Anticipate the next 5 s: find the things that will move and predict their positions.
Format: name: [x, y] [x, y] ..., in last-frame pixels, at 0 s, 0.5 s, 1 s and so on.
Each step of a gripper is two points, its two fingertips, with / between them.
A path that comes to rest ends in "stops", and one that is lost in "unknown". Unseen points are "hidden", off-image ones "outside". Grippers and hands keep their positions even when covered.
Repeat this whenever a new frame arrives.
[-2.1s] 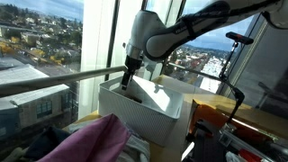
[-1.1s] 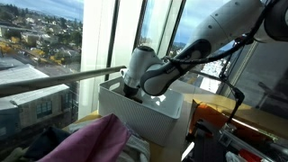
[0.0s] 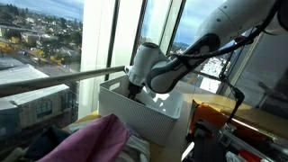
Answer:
brown plush animal: [134, 105] [112, 78] [90, 50] [69, 46] [65, 123] [88, 155] [88, 154] [88, 153] [88, 152] [88, 152] [89, 156]
pink cloth: [92, 143] [92, 143] [92, 143] [93, 145] [98, 153] [108, 160] stops
dark teal garment: [50, 145] [50, 145] [50, 145] [50, 145] [52, 145] [60, 145] [68, 144] [67, 144] [67, 143] [67, 143] [69, 146]
cream knitted cloth: [134, 150] [134, 150] [134, 150] [134, 150] [135, 151] [139, 154] stops
red plush radish with green leaves: [29, 157] [29, 157] [29, 157] [29, 157] [30, 158] [36, 158] [44, 157] [43, 157] [42, 157] [41, 157] [44, 157]
light grey towel: [92, 130] [92, 130] [92, 130] [92, 130] [93, 130] [96, 130] [99, 130] [99, 130] [99, 130] [99, 130] hidden
gripper: [129, 105]/[128, 106] [126, 78]/[125, 79] [119, 39]/[118, 40] [94, 42]/[92, 43] [89, 124]/[87, 127] outside [102, 155]/outside [97, 109]/[71, 124] [93, 98]/[65, 114] [90, 132]/outside [100, 160]/outside

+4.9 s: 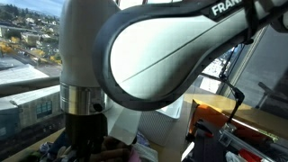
brown plush animal: [89, 154] [90, 160] [90, 160] [88, 156] [87, 134] [97, 78] [128, 28] [153, 8] [164, 2] hidden hidden
pink cloth: [110, 159] hidden [115, 160] [114, 159] [110, 143] [107, 94] [138, 42] [157, 17] [167, 8] hidden hidden
dark teal garment: [68, 146] [73, 148] [74, 147] [74, 145] [78, 140] [93, 130] [106, 105] [121, 83] [131, 71] [161, 48] [171, 47]
cream knitted cloth: [140, 154] [143, 157] [143, 157] [143, 155] [141, 150] [135, 141] [137, 120] [137, 135] [137, 138] stops
purple patterned garment: [99, 148] [99, 148] [99, 148] [99, 148] [97, 147] [94, 149] [93, 149] [87, 149] stops
red plush radish with green leaves: [43, 157] [47, 157] [47, 157] [47, 157] [47, 155] [50, 154] stops
light grey towel: hidden hidden hidden hidden hidden hidden hidden [94, 125] [98, 125] [100, 124] [100, 123]
gripper: [96, 156]/outside outside outside outside [95, 146]/[95, 146] [104, 92]/[104, 92] [134, 37]/[134, 37] [154, 12]/[154, 12] [161, 8]/[161, 8] outside outside

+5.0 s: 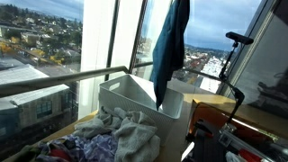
brown plush animal: hidden hidden [152, 25] [145, 71] [140, 100] [140, 100] [140, 100] [140, 100] [140, 100] hidden hidden
pink cloth: hidden [181, 3] [159, 38] [149, 77] [144, 104] [144, 104] [144, 104] [144, 104] [144, 104] hidden hidden
dark teal garment: [171, 47] [152, 64] [147, 82] [144, 95] [142, 107] [142, 107] [142, 107] hidden hidden hidden hidden
cream knitted cloth: [137, 138] [137, 138] [137, 138] [137, 138] [137, 138] [137, 138] [137, 138] [137, 138] [137, 138] [135, 143] [132, 143]
purple patterned garment: [86, 149] [86, 149] [86, 149] [86, 149] [86, 149] [86, 149] [86, 149] [86, 149] [86, 149] [83, 149] [79, 149]
gripper: outside outside [153, 34]/[153, 34] [154, 60]/[153, 61] [159, 57]/[153, 61] [151, 60]/[143, 68] [130, 83]/[119, 97] [125, 103]/[114, 121] [119, 122]/[107, 142] [111, 151]/outside [106, 156]/outside

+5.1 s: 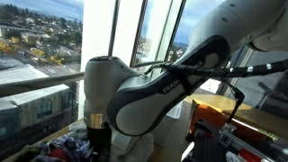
cream knitted cloth: [131, 143] [129, 138] [129, 138] [129, 139] [131, 141] [131, 147] [130, 147] [134, 122] [143, 80] [152, 39] [181, 7]
purple patterned garment: [77, 149] [77, 147] [77, 147] [77, 147] [77, 147] [77, 147] [77, 146] [89, 123] [107, 85] [126, 47] [155, 17]
red plush radish with green leaves: [50, 154] [45, 155] [45, 155] [45, 155] [45, 155] [45, 155] [45, 155] [56, 147] [75, 134] [93, 121] [134, 80]
pale pink plush toy: hidden hidden hidden hidden hidden hidden [88, 160] [89, 160] [90, 158] stops
gripper: [104, 155]/outside [93, 123]/[93, 124] [99, 74]/[98, 74] [106, 87]/[98, 96] [120, 127]/[112, 152] [122, 152]/outside [118, 157]/outside [111, 136]/[110, 140] [117, 87]/[115, 90] [139, 24]/[137, 25] outside

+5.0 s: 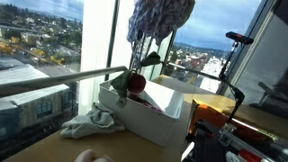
cream knitted cloth: [181, 7] [188, 4] [182, 28] [175, 65] [170, 84] [168, 96] [171, 98] [170, 101] stops
purple patterned garment: [155, 17] [164, 10] [163, 32] [153, 71] [149, 85] [148, 94] [152, 95] [153, 97] [153, 97] [156, 99] [156, 99]
red plush radish with green leaves: [134, 80] [154, 63] [143, 90] [144, 100] [143, 102] hidden [142, 102] stops
gripper: outside outside [174, 10]/[173, 11] [163, 53]/[162, 55] [158, 70]/[158, 71] [157, 90]/[156, 92] [163, 91]/[162, 92] [164, 96]/[163, 98] [161, 87]/[157, 95] [148, 52]/[141, 60] [102, 68]/[92, 84]

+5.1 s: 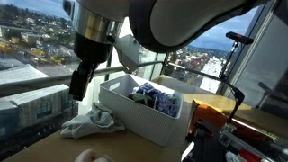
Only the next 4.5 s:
light grey towel: [92, 122] [92, 122] [92, 123] [92, 123] [94, 123] [94, 121] [98, 97] [109, 49] [122, 39] [134, 66]
gripper: [90, 77]/[80, 97] [79, 97]/[81, 119] [97, 111]/[106, 128] [108, 119]/[120, 132] [113, 123]/[121, 130] [112, 111]/[113, 112] [108, 73]/[110, 75] [115, 14]/[116, 16] outside/[137, 1] [142, 40]/[143, 41]

